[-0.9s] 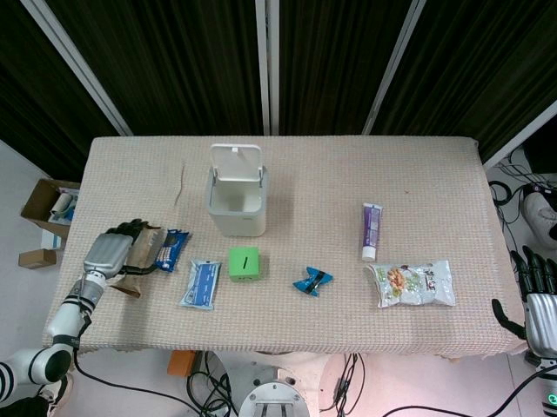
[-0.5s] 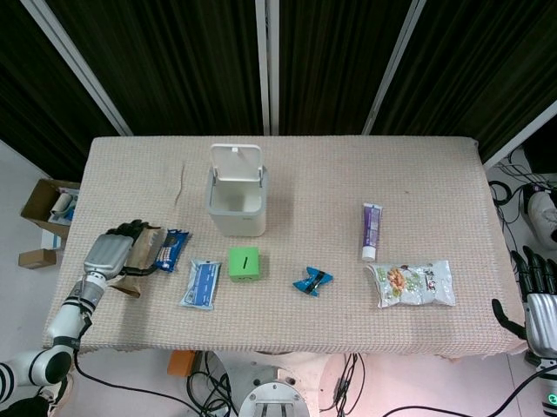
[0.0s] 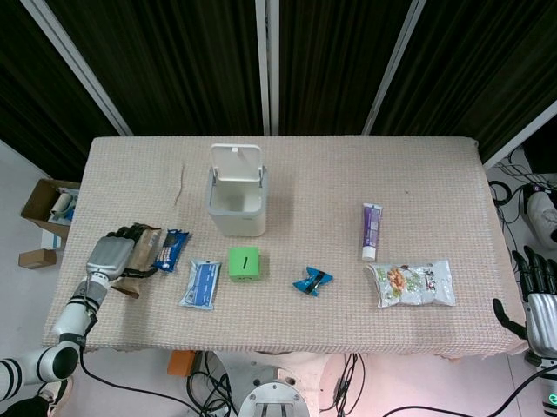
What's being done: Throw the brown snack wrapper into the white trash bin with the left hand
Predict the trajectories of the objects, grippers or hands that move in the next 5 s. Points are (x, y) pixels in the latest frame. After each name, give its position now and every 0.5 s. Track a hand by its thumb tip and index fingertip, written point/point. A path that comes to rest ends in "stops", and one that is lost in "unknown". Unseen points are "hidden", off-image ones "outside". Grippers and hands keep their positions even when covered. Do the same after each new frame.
brown snack wrapper: (138, 262) (123, 270) (117, 283) (121, 281) (130, 260) (168, 216) (214, 188) (245, 174) (246, 175) (238, 188) (233, 195)
left robot hand: (157, 270)/(151, 228) (141, 267)/(142, 240) (138, 263)/(138, 248) (142, 252)/(138, 242) (143, 235)/(139, 223) (175, 194)/(168, 179) (220, 170)/(216, 153) (253, 156)/(252, 141) (253, 160)/(252, 144) (241, 158)/(242, 126) (207, 180)/(204, 138)
right robot hand: (495, 300)/(513, 252) (496, 299)/(514, 251) (497, 299)/(514, 251) (497, 299)/(514, 251) (497, 298)/(514, 250) (499, 297)/(517, 249) (507, 296)/(528, 249) (517, 296)/(541, 249) (522, 297)/(547, 250) (518, 297)/(543, 250) (513, 298)/(536, 250)

